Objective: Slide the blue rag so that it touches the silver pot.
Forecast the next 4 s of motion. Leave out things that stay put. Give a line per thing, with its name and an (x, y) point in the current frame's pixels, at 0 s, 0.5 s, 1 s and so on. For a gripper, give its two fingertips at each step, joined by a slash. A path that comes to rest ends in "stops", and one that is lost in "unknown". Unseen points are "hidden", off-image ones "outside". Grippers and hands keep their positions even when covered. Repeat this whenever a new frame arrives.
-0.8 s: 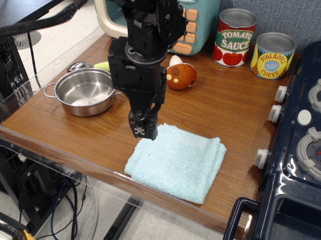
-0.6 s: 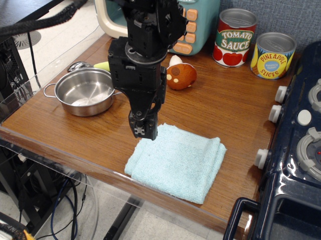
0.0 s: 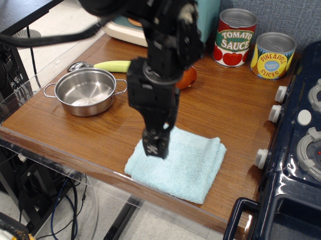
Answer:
light blue rag: (176, 163) (174, 160) (165, 145) (157, 129) (148, 110) (143, 93) (140, 87) (142, 91) (143, 92)
brown plush mushroom: (180, 74) (180, 74) (180, 74) (180, 74) (180, 73) (175, 65) stops
black robot gripper: (155, 157)/(158, 154) (163, 173)/(165, 170) (158, 158)/(160, 155) (153, 143)/(155, 139) (148, 124)/(149, 121) (144, 105)/(144, 102) (141, 98)/(141, 95) (138, 93)/(139, 90) (133, 70)/(134, 67)

